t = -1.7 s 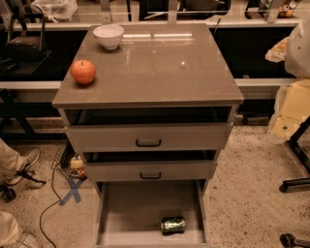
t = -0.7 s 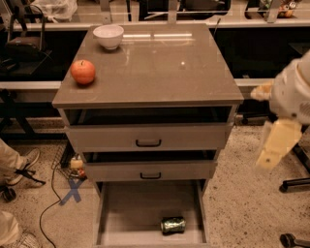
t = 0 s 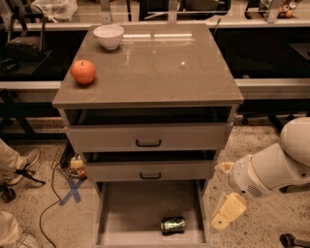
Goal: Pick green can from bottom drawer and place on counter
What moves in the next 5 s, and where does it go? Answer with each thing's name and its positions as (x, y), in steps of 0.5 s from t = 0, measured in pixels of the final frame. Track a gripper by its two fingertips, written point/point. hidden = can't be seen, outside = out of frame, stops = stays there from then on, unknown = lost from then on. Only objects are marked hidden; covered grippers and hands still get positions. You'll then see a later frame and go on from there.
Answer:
robot gripper: (216, 168)/(215, 228) (218, 168)/(214, 229) (220, 176)/(213, 231) (219, 185)/(211, 232) (216, 190)/(207, 234) (209, 194)/(202, 236) (193, 195)/(194, 237) (186, 197)/(188, 238) (185, 196)/(186, 237) (183, 195)/(184, 236) (181, 194)/(182, 234)

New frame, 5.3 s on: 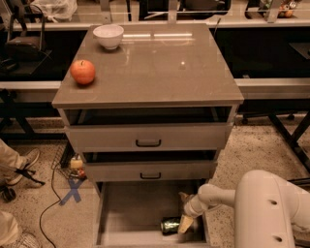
green can: (173, 225) (173, 225) (173, 225) (172, 225) (171, 222) (177, 222) (187, 217) (196, 214) (197, 214) (210, 201) (223, 188)
robot gripper: (180, 193)/(181, 232) (180, 195)/(180, 234) (179, 197)/(181, 235) (177, 204)/(178, 234) (175, 211)/(175, 230) (181, 211)/(181, 230) (191, 208)/(192, 227) (199, 205)/(201, 223) (200, 204)/(201, 223) (213, 191)/(215, 210) (227, 178)/(228, 197)

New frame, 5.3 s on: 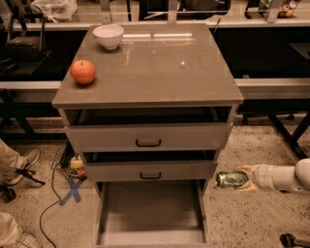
green can: (232, 180) (237, 176) (250, 169) (265, 151) (271, 140) (272, 125) (274, 84) (274, 77) (266, 67) (254, 56) (238, 54)
robot gripper: (235, 169)/(236, 189) (241, 165)/(242, 187) (254, 157)/(255, 180) (268, 138)/(271, 162) (273, 127)/(277, 151) (274, 113)/(277, 137) (277, 72)/(276, 95) (277, 65)/(276, 89) (269, 55)/(268, 80) (258, 43)/(257, 70) (242, 41)/(242, 68)

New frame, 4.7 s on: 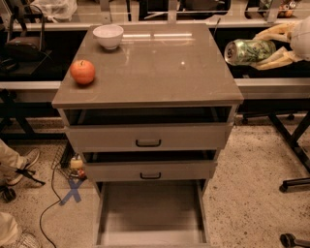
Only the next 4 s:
green can: (250, 52) (232, 55) (215, 59) (200, 62) (192, 65) (189, 64) (186, 66) (187, 66) (185, 68)
robot gripper: (254, 39)/(253, 66) (236, 42)/(236, 69) (219, 46)/(220, 71) (204, 49)/(206, 74) (197, 53)/(198, 76) (193, 52)/(194, 74) (190, 51)/(191, 75) (200, 36)/(201, 85) (217, 30)/(216, 84)

